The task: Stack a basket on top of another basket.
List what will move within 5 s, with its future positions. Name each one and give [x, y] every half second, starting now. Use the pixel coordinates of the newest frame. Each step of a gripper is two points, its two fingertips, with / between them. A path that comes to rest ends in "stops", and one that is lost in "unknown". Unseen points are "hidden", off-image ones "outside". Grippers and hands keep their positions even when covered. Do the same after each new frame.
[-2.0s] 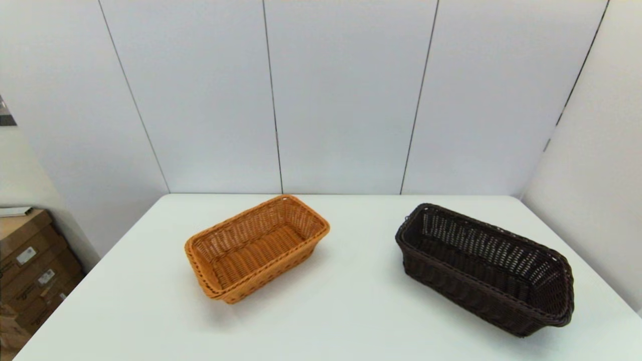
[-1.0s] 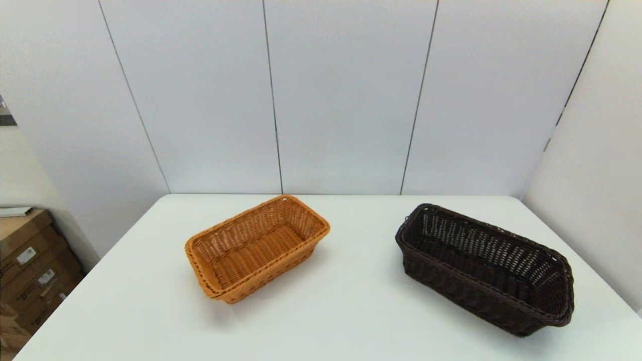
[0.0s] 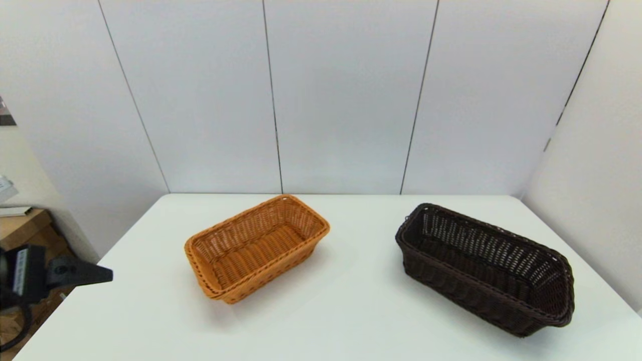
orange wicker basket: [257, 249] [257, 249] [257, 249] [257, 249] [257, 249] [257, 249] [257, 249] [260, 251] [273, 248] [275, 261] [287, 267]
robot's left gripper: [46, 300]/[116, 275] [121, 281]/[179, 254] [167, 277]/[215, 251] [182, 280]/[225, 255] [185, 289]/[228, 265] [185, 293]/[228, 268] [196, 288]/[217, 276] [204, 284]/[210, 280] [216, 268]/[222, 265] [216, 273]/[221, 271] [231, 269]/[236, 267]

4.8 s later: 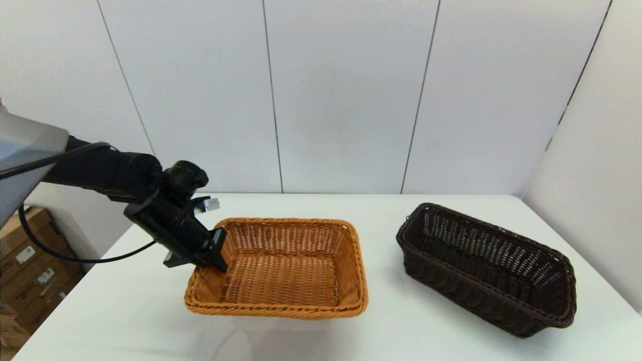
orange wicker basket: [277, 269] [302, 264] [318, 264] [324, 265] [325, 270] stops
robot's left gripper: [221, 272]/[227, 271] [243, 268]/[249, 267] [258, 268]/[263, 267] [264, 270]/[269, 269] [264, 274]/[269, 272] [264, 274]/[269, 272] [267, 273]/[272, 272] [262, 274]/[279, 269] [249, 265]/[279, 254] [177, 247]/[223, 234] [47, 350]/[110, 350]

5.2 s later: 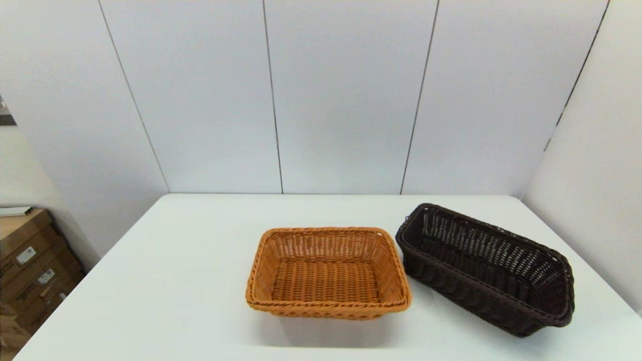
robot's right gripper: outside outside outside outside outside outside outside outside outside [599, 294]/outside [546, 254]/[608, 275]

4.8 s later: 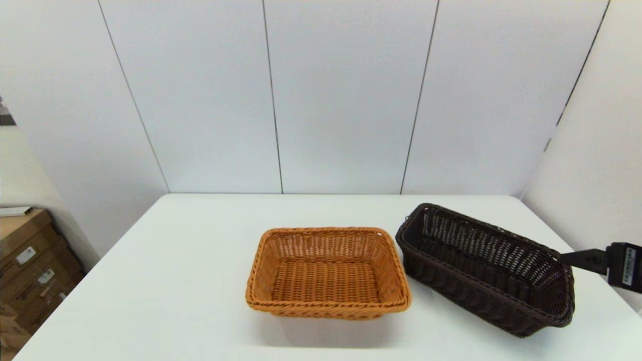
dark brown wicker basket: [485, 269] [485, 269] [485, 269] [485, 269] [484, 268] [489, 257] [496, 243] [503, 229] [501, 211] [497, 191] [449, 199]
robot's right gripper: [563, 263]/[628, 283] [530, 260]/[589, 281] [525, 283]/[583, 308] [522, 293]/[580, 320] [534, 300]/[563, 314] [542, 302]/[551, 307] [548, 273]/[556, 278] [563, 241]/[571, 246] [582, 212]/[590, 217] [568, 195]/[577, 200] [492, 198]/[500, 201]

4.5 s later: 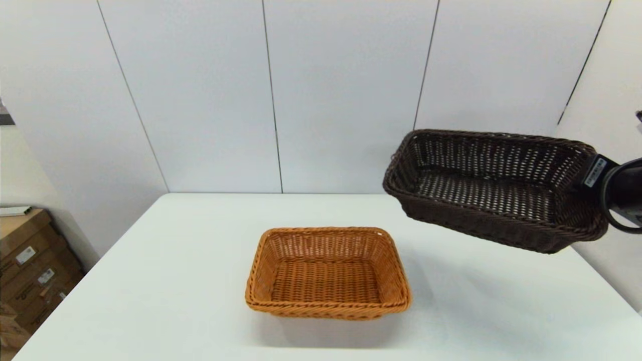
dark brown wicker basket: [497, 190] [446, 199] [395, 209] [347, 219] [331, 232] [324, 234] [322, 236] [324, 240] [325, 243] [324, 246] [322, 248]
robot's right gripper: [564, 194]/[572, 199] [488, 198]/[496, 202] [446, 206]/[453, 209] [412, 208]/[419, 210] [392, 219]/[398, 220] [387, 224]/[394, 227] [383, 232]/[389, 235] [386, 232]/[393, 235] [387, 235]/[394, 238] [386, 238]/[393, 241] [382, 239]/[388, 242]

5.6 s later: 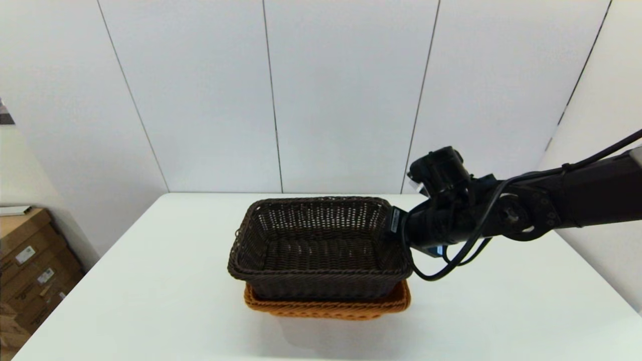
robot's right gripper: [380, 241]/[386, 244] [382, 242]/[388, 245] [383, 242]/[390, 245] [373, 237]/[400, 249] [390, 210]/[425, 226] [463, 226]/[516, 237] [633, 291]/outside outside outside outside outside/[84, 31]

